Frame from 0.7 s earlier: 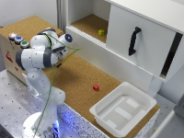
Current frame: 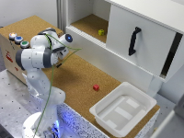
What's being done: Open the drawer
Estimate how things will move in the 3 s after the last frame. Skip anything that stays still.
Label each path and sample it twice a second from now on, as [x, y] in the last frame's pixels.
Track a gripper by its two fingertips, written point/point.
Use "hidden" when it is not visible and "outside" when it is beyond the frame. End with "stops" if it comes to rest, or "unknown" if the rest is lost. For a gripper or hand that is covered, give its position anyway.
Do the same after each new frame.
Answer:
gripper: [54, 53]/[53, 50] [56, 54]/[54, 51] [58, 55]/[56, 52] [61, 57]/[60, 54] [62, 57]/[61, 55] [65, 59]/[63, 57] [67, 61]/[65, 58]

